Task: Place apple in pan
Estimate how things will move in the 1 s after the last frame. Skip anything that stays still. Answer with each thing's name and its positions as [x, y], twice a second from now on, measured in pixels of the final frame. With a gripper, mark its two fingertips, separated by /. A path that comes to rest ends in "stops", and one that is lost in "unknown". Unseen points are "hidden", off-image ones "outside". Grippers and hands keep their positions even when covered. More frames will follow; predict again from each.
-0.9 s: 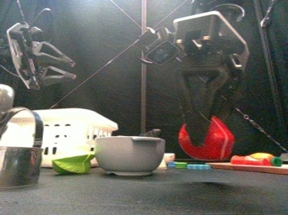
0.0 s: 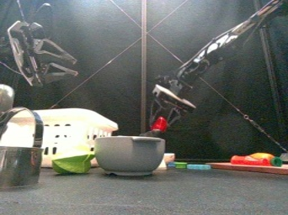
red apple piece: [159, 126] [159, 145] hidden
robot's left gripper: [72, 72]/[69, 55] [77, 69]/[74, 54] [77, 73]/[74, 58]
robot's right gripper: [153, 117]/[167, 122] [151, 136]/[164, 139] [151, 138]/[165, 141]

